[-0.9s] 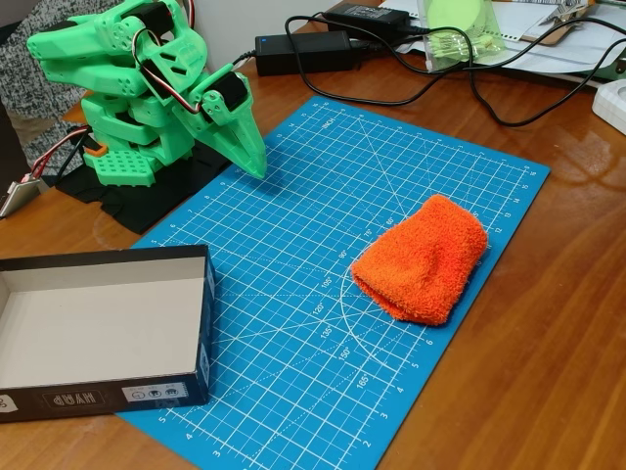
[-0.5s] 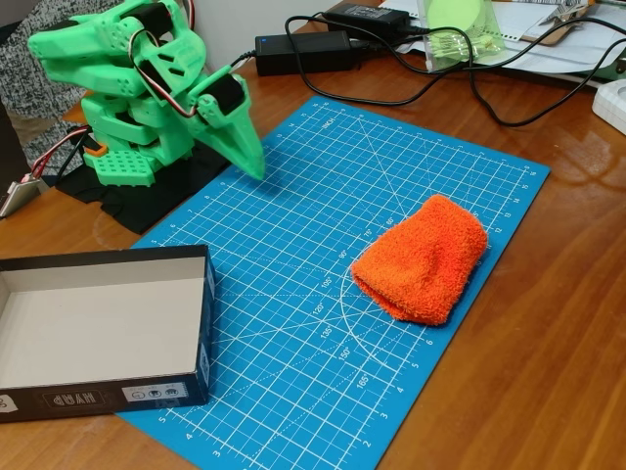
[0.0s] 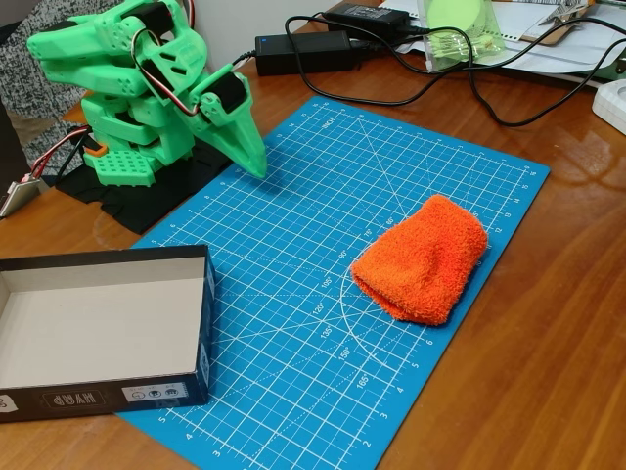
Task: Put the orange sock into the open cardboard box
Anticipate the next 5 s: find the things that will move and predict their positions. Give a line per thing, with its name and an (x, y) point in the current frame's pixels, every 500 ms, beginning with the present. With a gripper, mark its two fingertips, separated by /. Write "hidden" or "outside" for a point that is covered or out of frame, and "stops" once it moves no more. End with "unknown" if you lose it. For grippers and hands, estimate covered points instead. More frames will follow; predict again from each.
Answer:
orange sock: (423, 261) (423, 261) (423, 261) (423, 261) (425, 260) (415, 257) (406, 255) (391, 248) (367, 231) (260, 211) (132, 191)
gripper: (263, 173)/(263, 173) (250, 138)/(271, 123) (308, 168)/(365, 163) (366, 228)/(435, 245) (397, 251)/(465, 274) (409, 263)/(427, 269) (403, 258)/(406, 260) (413, 264)/(416, 265) (374, 244)/(377, 245) (328, 122)/(331, 122) (192, 117)/(192, 117)

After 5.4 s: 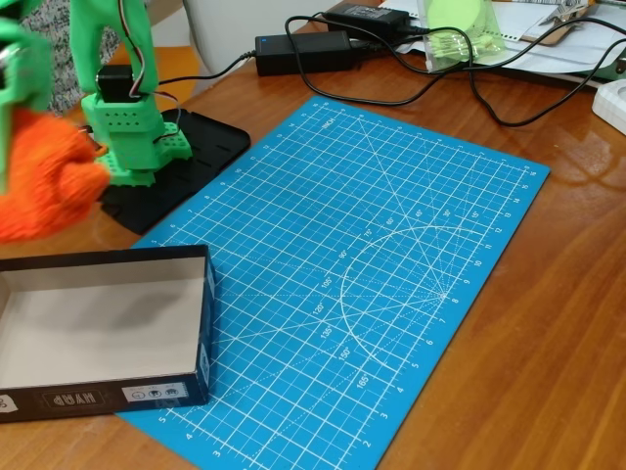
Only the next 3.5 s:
orange sock: (29, 175) (63, 235) (88, 276) (92, 296) (94, 319) stops
gripper: (29, 195)/(27, 195) (85, 268)/(83, 270) (101, 285)/(100, 287) (104, 289)/(88, 318) (100, 277)/(86, 301) (153, 188)/(153, 188) (246, 40)/(246, 39) (223, 70)/(223, 70)

